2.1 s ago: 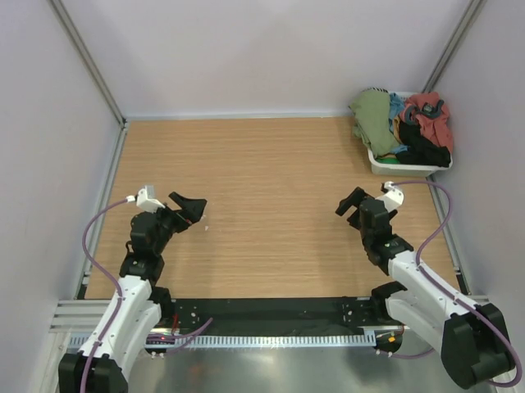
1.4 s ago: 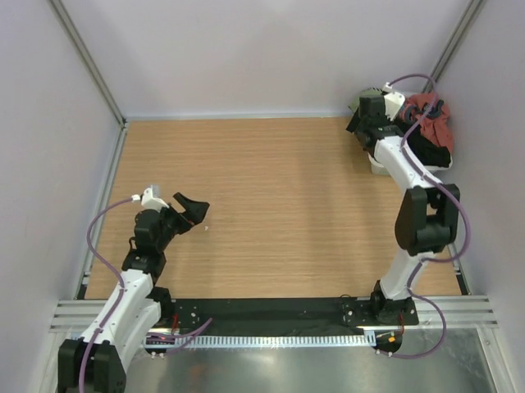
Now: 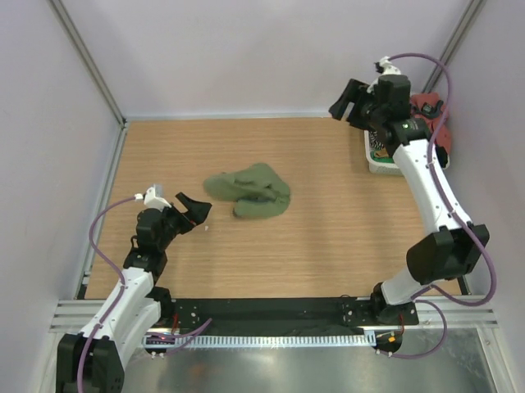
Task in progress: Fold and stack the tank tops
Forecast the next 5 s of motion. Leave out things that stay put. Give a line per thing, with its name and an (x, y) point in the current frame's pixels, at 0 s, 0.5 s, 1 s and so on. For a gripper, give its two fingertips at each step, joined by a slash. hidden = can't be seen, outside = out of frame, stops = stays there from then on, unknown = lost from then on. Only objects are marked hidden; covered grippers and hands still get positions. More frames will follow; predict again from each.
green tank top: (250, 191) (244, 196) (242, 196) (240, 195) (239, 196) (254, 202) (282, 211) (296, 216) (296, 216) (295, 216) (287, 213)
robot's left gripper: (191, 213)/(209, 204) (194, 217)/(211, 207) (193, 216)/(211, 206) (192, 216)/(209, 206) (199, 216)/(217, 208) (193, 191)/(211, 184) (213, 208)/(232, 200) (242, 198)/(261, 192) (258, 182)/(271, 176) (265, 176)/(266, 176) (209, 100)/(209, 99)
robot's right gripper: (329, 111)/(350, 118) (277, 187)/(286, 186) (242, 236)/(256, 228) (238, 229)/(246, 224) (236, 212)/(236, 212) (298, 115)/(298, 115) (288, 131)/(288, 131) (287, 132)/(288, 132) (285, 138)/(286, 138) (287, 139)/(287, 139) (291, 99)/(292, 99)

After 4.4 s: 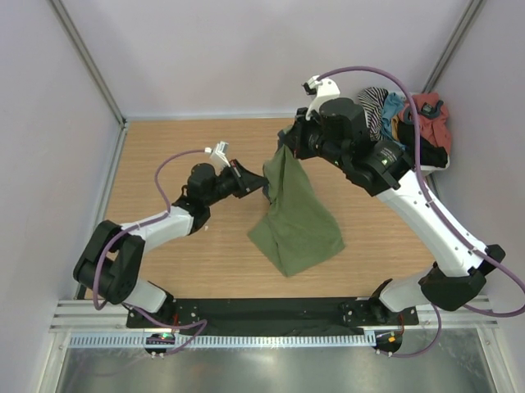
green tank top: (296, 216) (288, 214) (280, 211) (279, 211) (301, 221) (301, 222) (301, 220) (289, 213) (277, 212) stops
robot's left gripper: (267, 179)/(268, 179) (215, 109)/(216, 109) (155, 107)/(155, 107) (253, 95)/(257, 93) (257, 138)/(285, 134) (255, 229)/(282, 236) (253, 241)/(259, 242) (228, 221)/(228, 221) (204, 206)/(228, 195) (222, 220)/(248, 216) (269, 249)/(295, 264)
robot's right gripper: (285, 138)/(286, 138) (294, 106)/(294, 106) (356, 92)/(357, 92) (325, 112)/(326, 112) (334, 121)/(345, 124) (337, 145)/(356, 150) (339, 165)/(359, 170) (341, 168)/(360, 173) (336, 184)/(354, 188) (350, 189)/(362, 195) (346, 191)/(357, 197)

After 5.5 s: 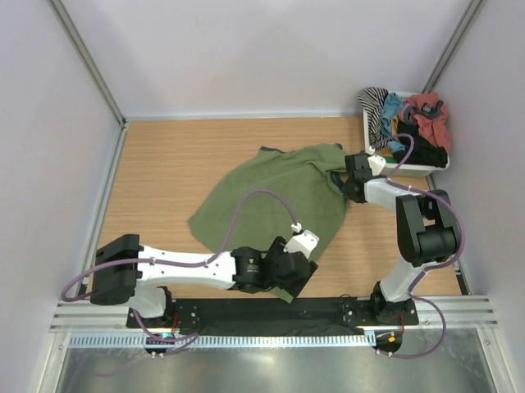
green tank top: (276, 212) (276, 212) (276, 212) (275, 209) (275, 205) (276, 201) (282, 190) (290, 164) (289, 160) (281, 171) (274, 182)
robot's left gripper: (281, 263)/(302, 280) (287, 281)/(302, 295) (291, 292)/(292, 293) (273, 262)/(273, 262) (262, 246)/(262, 246) (253, 242)/(254, 241) (231, 185)/(231, 185) (179, 121)/(179, 121) (159, 125)/(159, 125) (194, 146)/(194, 146) (177, 138)/(199, 121)
robot's right gripper: (351, 194)/(351, 195) (351, 195)/(352, 195) (352, 195)/(353, 195) (353, 195)/(353, 195) (353, 196)/(353, 196) (361, 198)/(361, 198) (380, 146)/(380, 146) (400, 94)/(401, 94) (389, 98)/(390, 98) (328, 126)/(329, 126) (317, 108)/(332, 118)

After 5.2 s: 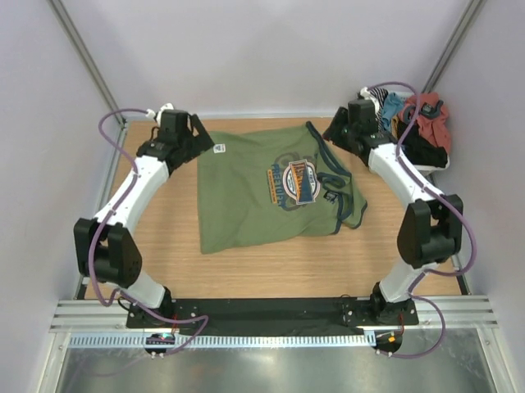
green tank top: (272, 187) (272, 187) (272, 187) (265, 189) (249, 195) (242, 197) (244, 197) (247, 195) stops
robot's left gripper: (186, 158)/(210, 143) (195, 222)/(212, 213) (197, 224)/(209, 219) (195, 219)/(195, 218) (158, 226)/(161, 222) (153, 232)/(170, 212) (170, 227)/(192, 213) (179, 228)/(202, 218) (181, 228)/(204, 218) (182, 224)/(205, 213) (182, 224)/(205, 213)
robot's right gripper: (325, 135)/(338, 142) (327, 183)/(339, 187) (327, 184)/(338, 188) (331, 187)/(341, 191) (317, 193)/(330, 196) (308, 194)/(320, 196) (324, 177)/(324, 177) (337, 134)/(356, 140) (322, 176)/(337, 179) (303, 203)/(318, 201) (317, 207)/(317, 207)

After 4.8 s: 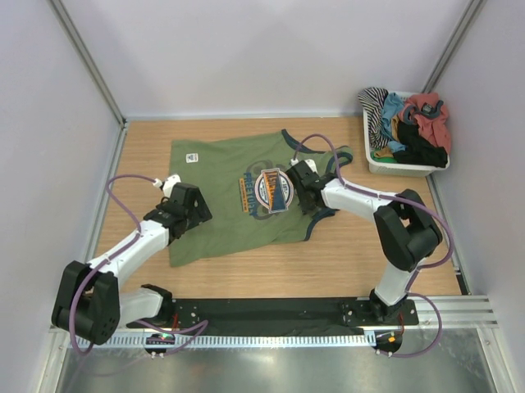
robot's left gripper: (182, 224)/(205, 213) (182, 224)/(205, 213) (182, 224)/(205, 213) (177, 224)/(201, 211) (161, 231)/(180, 210) (166, 226)/(184, 205) (162, 178)/(178, 157) (173, 152)/(184, 140) (169, 152)/(182, 140) (160, 154)/(173, 142) (162, 156)/(174, 144)
robot's right gripper: (310, 210)/(317, 208) (346, 197)/(346, 197) (371, 205)/(372, 206) (357, 191)/(373, 202) (332, 200)/(346, 207) (369, 210)/(369, 210) (363, 197)/(368, 201) (309, 119)/(319, 124) (289, 127)/(298, 131) (274, 124)/(281, 128) (281, 128)/(287, 131)

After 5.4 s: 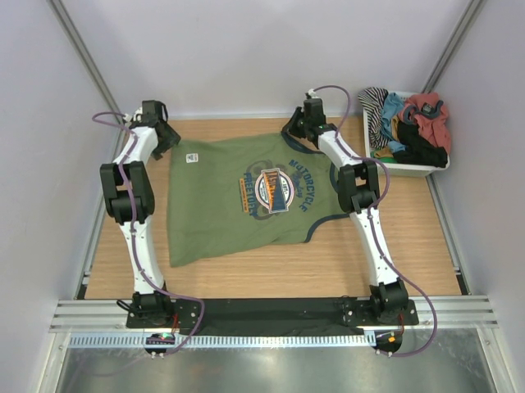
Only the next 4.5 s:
green tank top: (252, 195) (252, 195) (252, 195) (252, 195) (252, 193) (252, 196) (253, 201) (254, 205) stops
robot's left gripper: (163, 156)/(176, 144) (169, 157)/(179, 148) (171, 149)/(178, 142) (176, 143)/(176, 143) (175, 139)/(175, 139) (174, 143)/(175, 143) (172, 155)/(172, 155) (171, 173)/(171, 172) (171, 183)/(171, 183) (167, 185)/(167, 185)
robot's right gripper: (282, 130)/(284, 131) (282, 132)/(282, 132) (281, 132)/(281, 132) (281, 132)/(281, 132) (285, 120)/(285, 120) (289, 131)/(289, 131) (294, 144)/(294, 144) (298, 156)/(298, 156) (307, 171)/(307, 171) (304, 179)/(304, 179)

